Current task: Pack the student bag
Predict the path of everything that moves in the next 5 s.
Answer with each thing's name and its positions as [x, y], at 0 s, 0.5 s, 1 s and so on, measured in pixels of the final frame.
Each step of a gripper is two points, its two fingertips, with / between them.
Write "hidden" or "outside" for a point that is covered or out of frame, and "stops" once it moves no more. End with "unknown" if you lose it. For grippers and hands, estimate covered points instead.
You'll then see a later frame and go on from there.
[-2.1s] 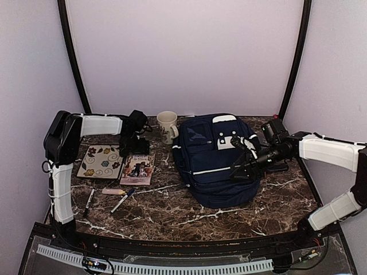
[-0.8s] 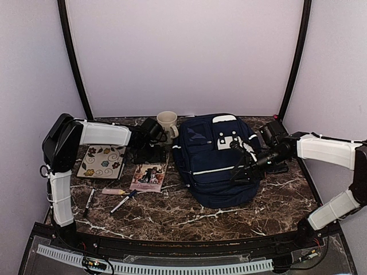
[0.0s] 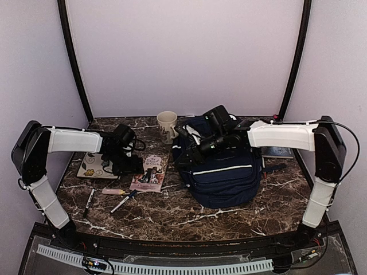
pink illustrated paperback book: [150, 172] [150, 172] [150, 172] [151, 171] [153, 171] [154, 171] [151, 173] [151, 172] [152, 167] [152, 166] [150, 165]
left gripper: [142, 173]/[138, 168] [143, 174]/[139, 169] [144, 174]/[141, 169] [147, 171]/[142, 170] [146, 170]/[141, 173] [144, 171]/[138, 178] [147, 158]/[138, 170] [141, 164]/[136, 170] [147, 155]/[140, 161] [148, 157]/[142, 163] [149, 160]/[144, 165]
right gripper: [174, 165]/[177, 160] [165, 173]/[167, 169] [161, 174]/[163, 170] [163, 171]/[165, 168] [165, 169]/[166, 166] stops

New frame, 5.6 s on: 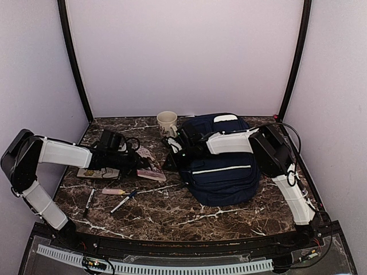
pink illustrated paperback book: [149, 163] [144, 154] [143, 124] [159, 107] [170, 104] [172, 103] [167, 102] [166, 101] [165, 102] [167, 103] [167, 106]
navy blue backpack: [220, 159] [221, 159] [224, 160] stops
left gripper: [150, 164]/[146, 168] [144, 157]/[141, 161] [143, 134]/[140, 137] [156, 122]/[154, 123] [166, 120]/[164, 122] [169, 119]/[167, 121] [166, 118]/[164, 119] [164, 116]/[162, 118] [164, 117]/[162, 119] [165, 118]/[163, 120] [166, 120]/[163, 121]
right gripper: [162, 168]/[164, 164] [165, 167]/[166, 164] [179, 151]/[181, 147] [198, 121]/[198, 117] [194, 121]/[193, 117] [185, 119]/[188, 118] [183, 126]/[186, 123] [179, 122]/[183, 120] [175, 120]/[178, 118] stops

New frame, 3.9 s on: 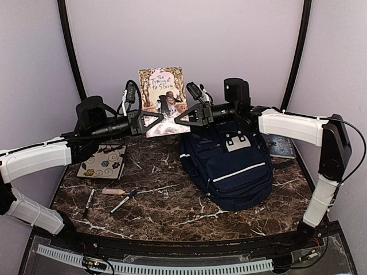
pink illustrated paperback book: [165, 102] [166, 103] [167, 105] [165, 108] [199, 95] [247, 85] [273, 100] [286, 111] [285, 119] [284, 136] [284, 149]
left gripper: [164, 117]/[162, 119] [165, 118]/[163, 120] [166, 119]/[164, 121] [164, 121]/[162, 123] [169, 125]/[167, 128] [188, 141]/[185, 144] [222, 170]/[218, 174] [239, 189]/[233, 192] [236, 190]/[231, 193] [236, 178]/[231, 182] [241, 172]/[235, 176]
right gripper: [175, 120]/[178, 119] [176, 117]/[179, 116] [177, 117]/[180, 116] [175, 124]/[178, 122] [207, 112]/[211, 111] [254, 103]/[256, 103] [279, 118]/[281, 118] [292, 129]/[294, 129] [292, 137]/[294, 137] [294, 152]/[297, 153] [296, 163]/[299, 164]

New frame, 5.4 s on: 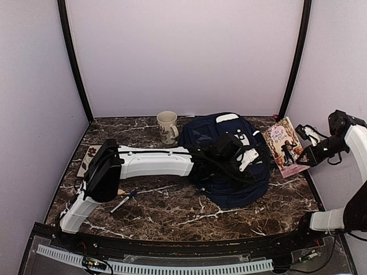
pink illustrated paperback book: [285, 148] [284, 148] [284, 148] [282, 142] [272, 149] [263, 163] [258, 170] [254, 170] [249, 166] [243, 162] [237, 158]
left gripper: [255, 180]/[249, 184] [253, 187]/[248, 191] [251, 188]/[247, 191] [248, 170]/[245, 173] [241, 145]/[238, 148] [239, 139]/[236, 142] [238, 139]/[235, 142] [237, 139]/[233, 142] stops
right gripper: [296, 162]/[299, 162] [295, 163]/[297, 163] [294, 163]/[296, 163] [294, 158]/[296, 159] [286, 166]/[288, 167] [279, 176]/[281, 177] [274, 179]/[276, 180] [268, 177]/[271, 178] [261, 174]/[263, 174] [254, 169]/[256, 170] [246, 164]/[249, 165]

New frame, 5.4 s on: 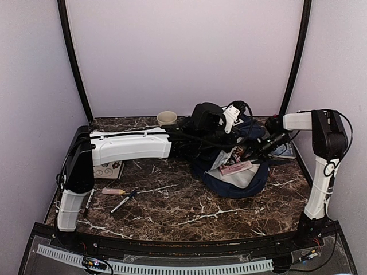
pink illustrated paperback book: [232, 155] [231, 159] [231, 162] [231, 163] [230, 163] [227, 159] [223, 153] [221, 151] [221, 151] hidden hidden
navy blue backpack: [228, 156] [228, 158] [228, 160] [227, 160] [226, 160] [224, 159] [222, 159] [220, 159] stops
left gripper: [235, 142]/[232, 145] [232, 143]/[229, 146] [229, 146]/[226, 148] [228, 147]/[224, 150] [225, 143]/[222, 146] [221, 141]/[217, 144] [216, 142]/[212, 145] [212, 146]/[208, 149] [208, 155]/[205, 158] [207, 161]/[203, 164] [210, 165]/[204, 170]
right gripper: [241, 160]/[244, 162] [250, 168]/[253, 169] [256, 178]/[260, 179] [255, 184]/[259, 185] [248, 183]/[252, 184] [239, 178]/[243, 179] [233, 173]/[236, 175] [240, 164]/[244, 165] [260, 151]/[264, 152] [269, 142]/[273, 143] [263, 142]/[267, 144]

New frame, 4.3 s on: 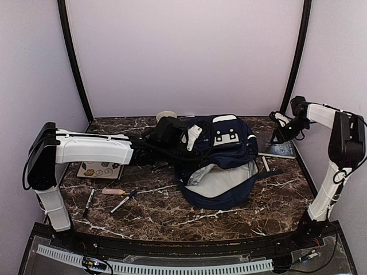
dark blue book: [276, 146] [277, 146] [278, 145] [278, 145] [278, 145] [278, 146] [278, 148] [286, 157] [289, 163] [292, 167] [294, 172]
white marker with red cap: [267, 167] [268, 168] [268, 169] [269, 169] [270, 170] [271, 171] [274, 172] [280, 179] [282, 184] [283, 189] [283, 194]
left gripper: [206, 160]/[203, 163] [209, 164]/[204, 168] [211, 167]/[205, 174] [214, 169]/[206, 176] [216, 168]/[206, 176] [218, 168]/[207, 177] [218, 169]/[208, 178] [219, 176]/[212, 184] [222, 178]/[215, 185] [224, 179]/[217, 186] [237, 186]/[229, 193]
right gripper: [271, 142]/[275, 143] [264, 142]/[268, 143] [258, 142]/[262, 144] [261, 139]/[265, 141] [272, 134]/[276, 134] [270, 131]/[274, 132] [261, 139]/[265, 140] [266, 148]/[270, 148] [272, 149]/[276, 150] [278, 149]/[282, 150] [284, 149]/[289, 150]

